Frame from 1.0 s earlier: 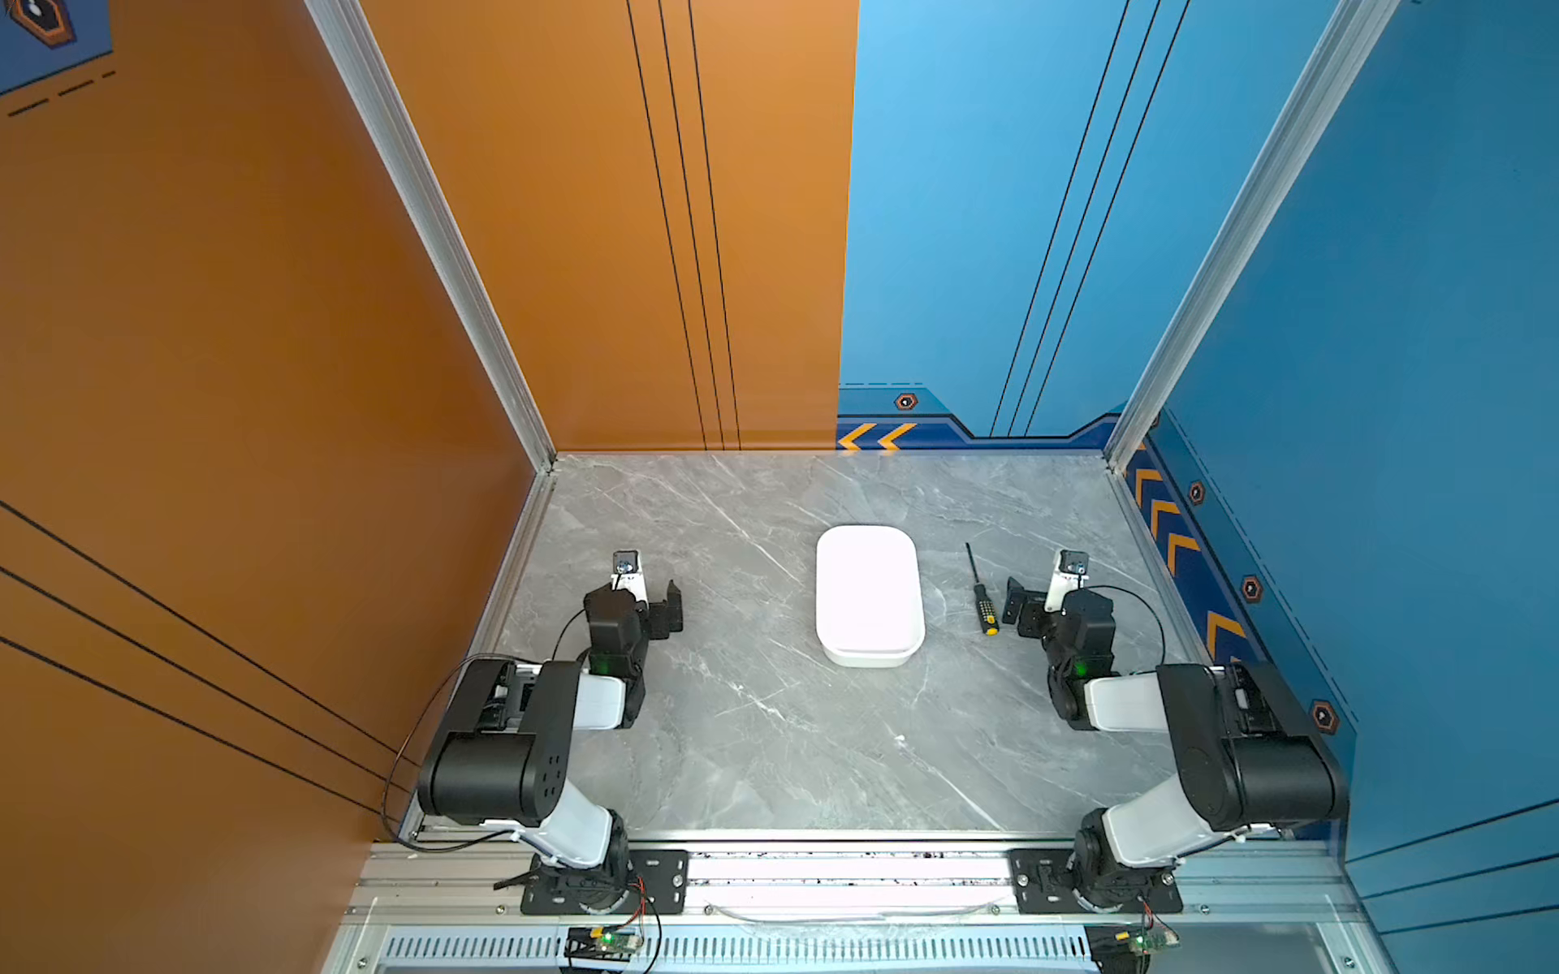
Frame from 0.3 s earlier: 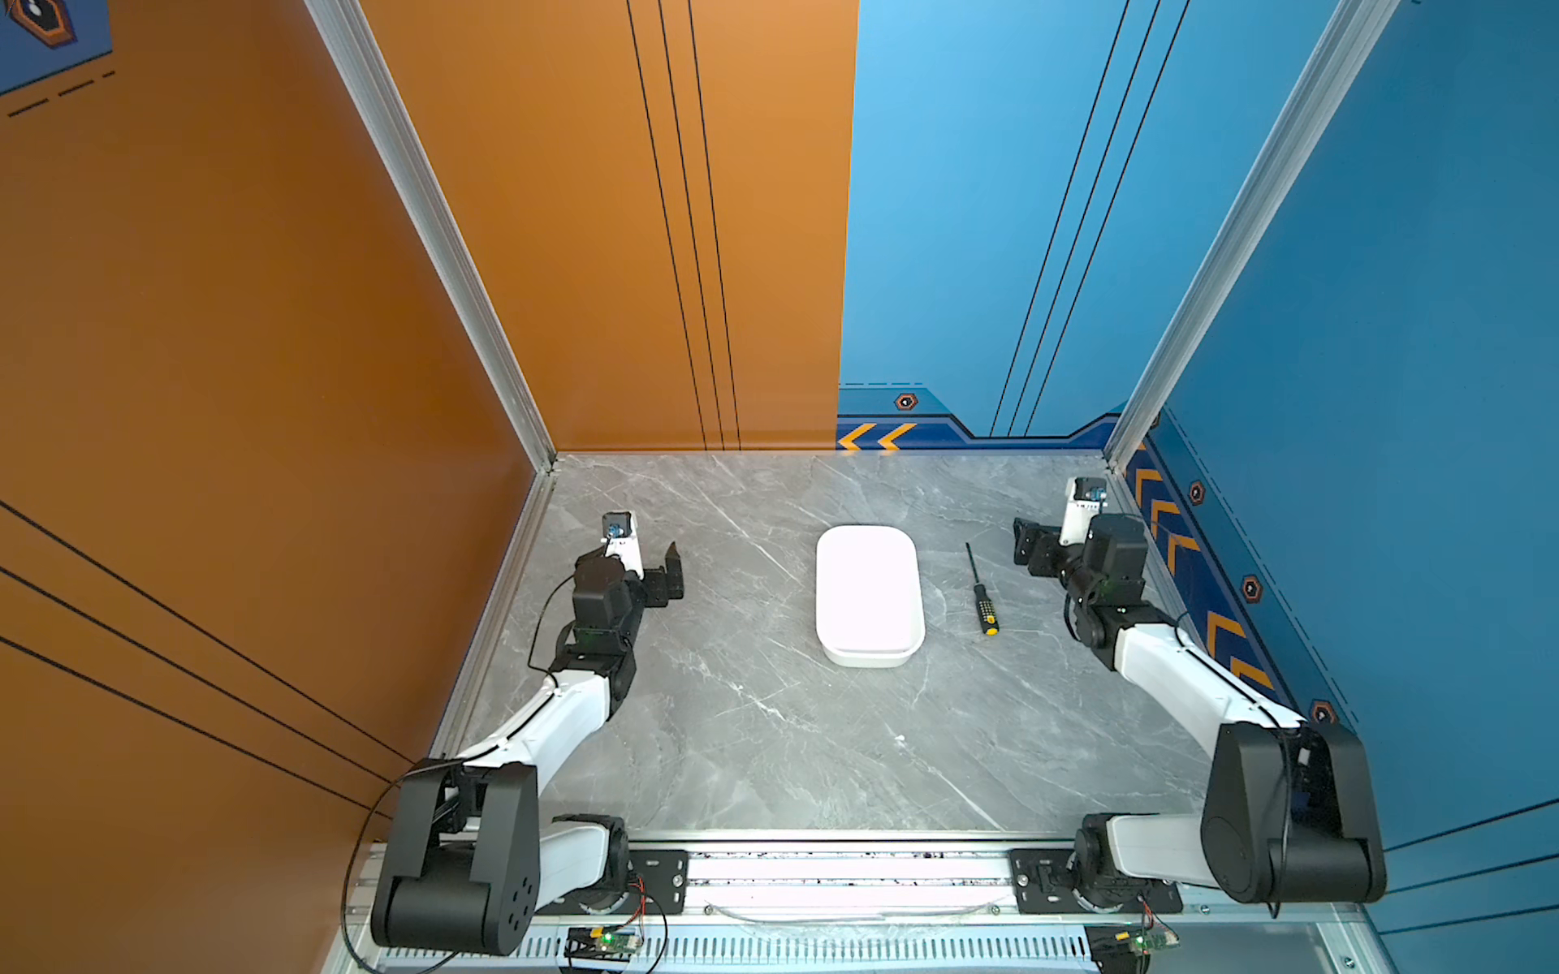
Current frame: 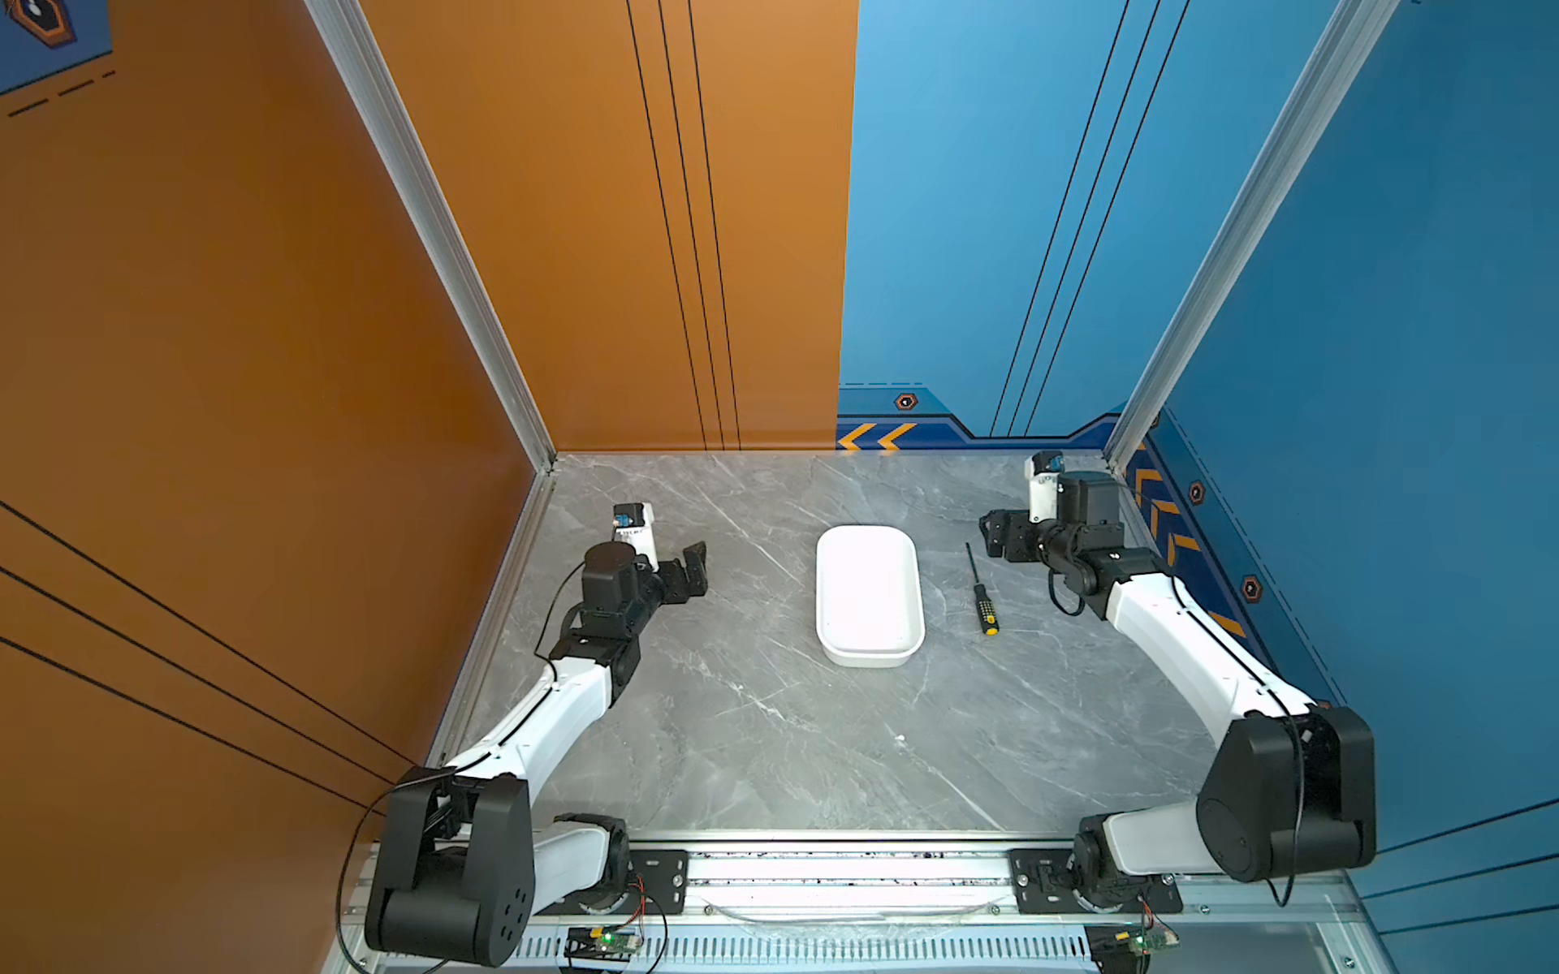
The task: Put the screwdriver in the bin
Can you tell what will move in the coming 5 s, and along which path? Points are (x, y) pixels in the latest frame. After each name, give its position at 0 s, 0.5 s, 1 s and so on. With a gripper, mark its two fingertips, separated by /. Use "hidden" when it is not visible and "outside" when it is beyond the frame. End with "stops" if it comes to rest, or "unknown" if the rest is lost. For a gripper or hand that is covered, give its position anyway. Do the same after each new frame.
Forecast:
black and yellow screwdriver: (982, 597) (982, 597) (982, 597) (982, 597) (977, 594) (953, 563) (908, 544) (875, 572) (868, 586) (870, 595) (872, 604)
left gripper: (702, 543)/(643, 538) (766, 591)/(730, 584) (795, 621)/(763, 605) (796, 623)/(765, 606) (796, 628)/(767, 609) (794, 625)/(763, 606) (786, 620)/(754, 601) stops
right gripper: (982, 519)/(1043, 514) (964, 601)/(1010, 598) (962, 611)/(1009, 608) (969, 611)/(1002, 609) (972, 611)/(992, 609) (947, 586)/(968, 583) (900, 572)/(922, 570) (865, 597)/(887, 597) (858, 608)/(880, 608) (860, 615)/(882, 615) (862, 624)/(882, 624)

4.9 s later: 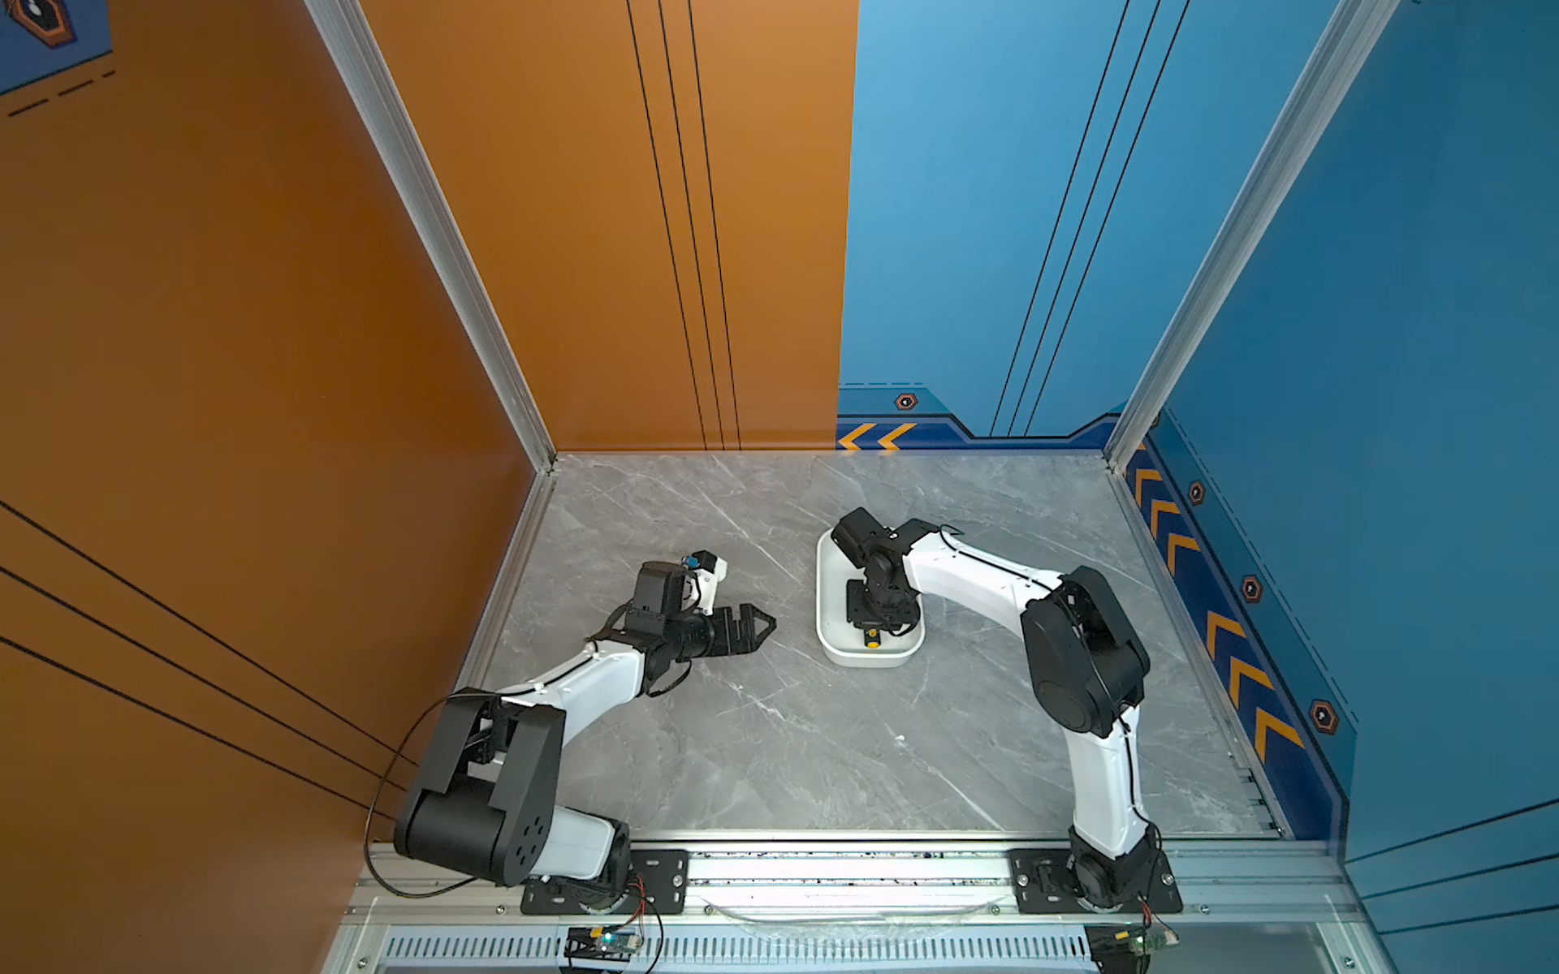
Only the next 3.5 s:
left gripper: (777, 623)/(745, 606) (777, 623)/(745, 606) (777, 623)/(745, 606) (773, 621)/(741, 604) (691, 555)/(632, 552) (653, 578)/(592, 580) (664, 581)/(602, 582) (672, 582)/(609, 582)
right gripper: (862, 623)/(882, 623) (862, 626)/(884, 626) (856, 624)/(891, 624) (853, 610)/(896, 610) (973, 525)/(1037, 520) (991, 575)/(1050, 573) (1002, 578)/(1061, 577) (1009, 577)/(1067, 577)

